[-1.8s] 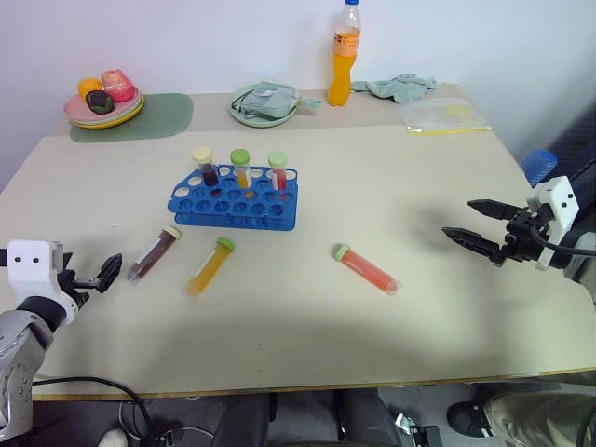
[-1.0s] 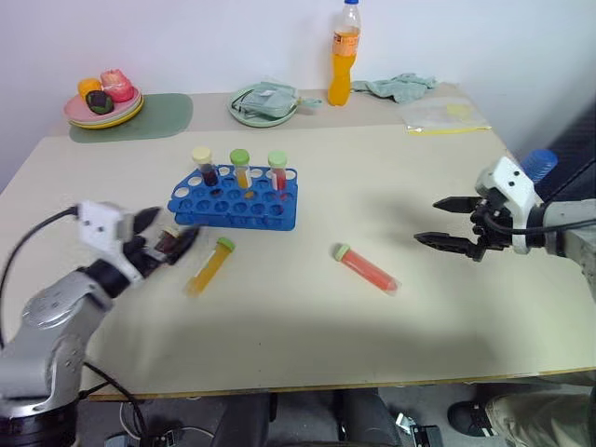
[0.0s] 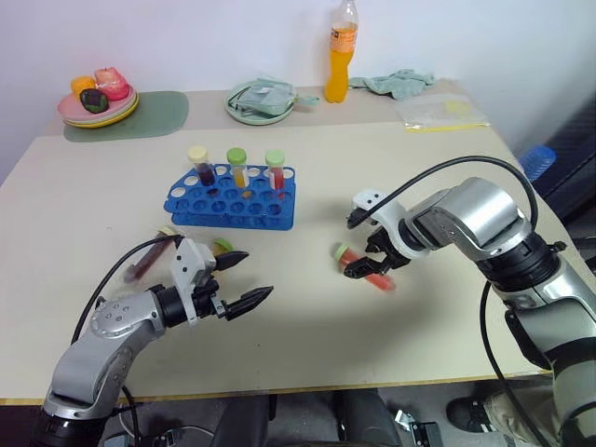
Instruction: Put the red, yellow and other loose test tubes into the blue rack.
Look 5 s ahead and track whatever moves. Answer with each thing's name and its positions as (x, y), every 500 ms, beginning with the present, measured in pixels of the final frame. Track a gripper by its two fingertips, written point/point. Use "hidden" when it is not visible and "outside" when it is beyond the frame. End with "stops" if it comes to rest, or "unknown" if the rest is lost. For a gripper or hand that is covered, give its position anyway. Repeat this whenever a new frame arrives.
red test tube with pale green cap: (365, 268) (315, 212) (273, 176) (259, 177) (263, 184) (264, 191) (266, 199) (264, 200) (264, 200) (273, 200) (277, 199)
yellow test tube with green cap: (206, 266) (205, 267) (202, 268) (199, 269) (200, 269) (201, 269) (202, 268) (200, 269) (199, 269) (195, 229) (210, 180)
left gripper: (250, 254)/(274, 287) (211, 233)/(241, 255) (181, 219)/(215, 235) (175, 225)/(210, 242) (183, 237)/(216, 254) (183, 228)/(218, 245) (183, 218)/(219, 236) (176, 233)/(210, 254) (186, 250)/(207, 265) (190, 218)/(204, 228) (202, 176)/(219, 178)
right gripper: (366, 249)/(344, 273) (319, 196)/(299, 214) (279, 164)/(261, 175) (266, 166)/(247, 172) (270, 166)/(251, 175) (278, 155)/(251, 172) (286, 144)/(251, 169) (310, 186)/(287, 226) (310, 221)/(296, 268) (305, 230)/(292, 278) (299, 234)/(286, 281)

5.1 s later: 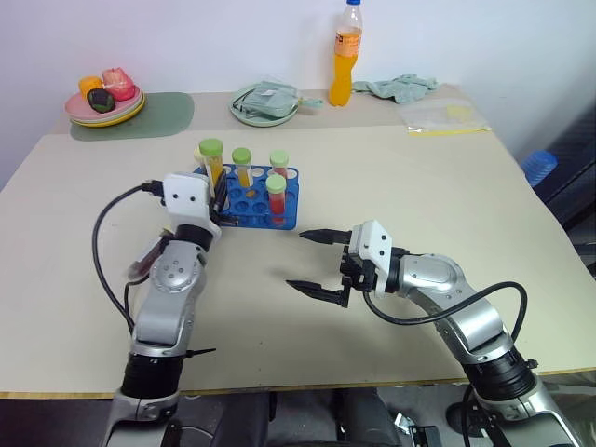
yellow test tube with green cap: (216, 172) (239, 181) (244, 180) (235, 196) (235, 198) (232, 198) (239, 198) (240, 198) (236, 198) stops
dark brown test tube with cream cap: (154, 252) (155, 251) (156, 250) (150, 255) (151, 255) (147, 255) (114, 184) (145, 158) (193, 174) (199, 178) (198, 178)
left gripper: (207, 171)/(224, 170) (230, 179)/(246, 178) (235, 177)/(252, 175) (153, 143)/(202, 145) (105, 197)/(159, 217) (136, 246)/(156, 259) (105, 181)/(126, 185) (137, 157)/(157, 156) (183, 168)/(202, 167) (188, 175)/(215, 175) (167, 176)/(211, 177)

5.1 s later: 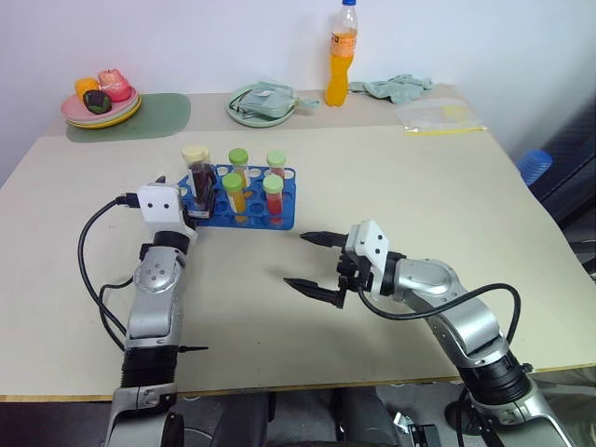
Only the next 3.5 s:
dark brown test tube with cream cap: (198, 178) (198, 177) (199, 177) (197, 178) (201, 183) (199, 195) stops
left gripper: (163, 176)/(210, 177) (177, 164)/(227, 176) (181, 165)/(228, 177) (193, 176)/(214, 177) (194, 184)/(215, 184) (185, 199)/(210, 199) (161, 223)/(196, 233) (143, 236)/(183, 252)
right gripper: (299, 236)/(283, 278) (300, 237)/(283, 279) (299, 237)/(282, 278) (298, 237)/(281, 278) (298, 237)/(280, 278) (311, 233)/(293, 274) (379, 217)/(357, 251) (435, 210)/(408, 237)

